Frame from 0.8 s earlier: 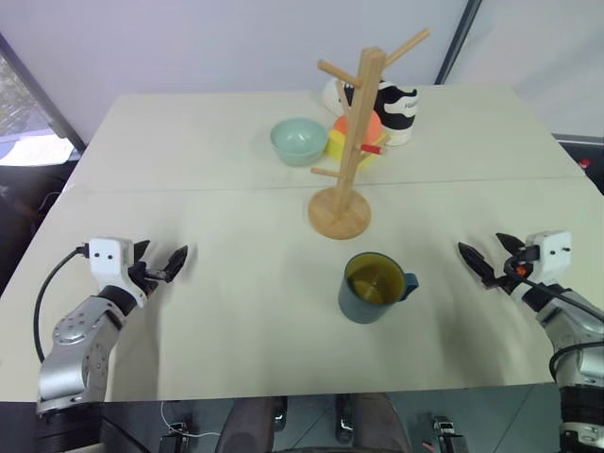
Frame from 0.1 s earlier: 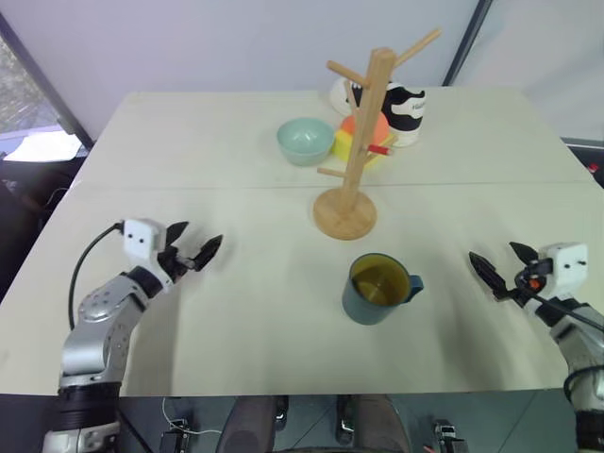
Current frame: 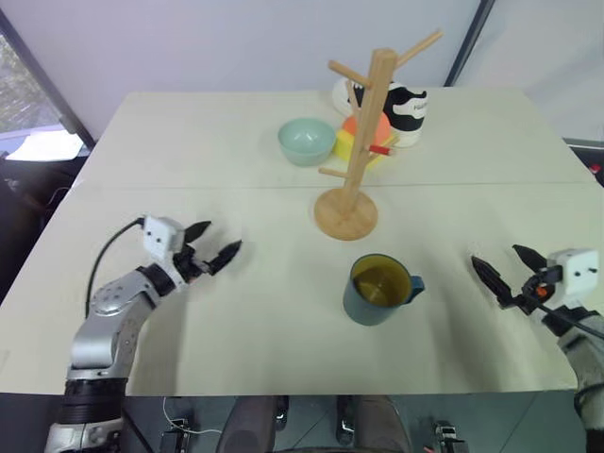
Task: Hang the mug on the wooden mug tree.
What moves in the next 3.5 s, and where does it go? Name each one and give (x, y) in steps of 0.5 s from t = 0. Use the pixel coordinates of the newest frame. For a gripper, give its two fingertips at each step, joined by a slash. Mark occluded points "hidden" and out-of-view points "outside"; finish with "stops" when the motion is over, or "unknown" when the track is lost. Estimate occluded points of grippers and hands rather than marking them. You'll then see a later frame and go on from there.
blue mug with yellow interior: (376, 288) (376, 288) (377, 292) (387, 265) (396, 239) (395, 207) (382, 185) (370, 184)
left gripper: (211, 221)/(242, 240) (288, 256)/(301, 298) (299, 267)/(309, 313) (297, 258)/(308, 304) (294, 250)/(307, 294) (291, 234)/(308, 277) (289, 221)/(310, 263) (289, 219)/(311, 260)
right gripper: (471, 256)/(512, 245) (414, 308)/(450, 286) (404, 300)/(438, 276) (411, 258)/(433, 241) (418, 216)/(428, 207) (413, 174)/(416, 169) (395, 150)/(398, 144) (380, 157)/(385, 124)

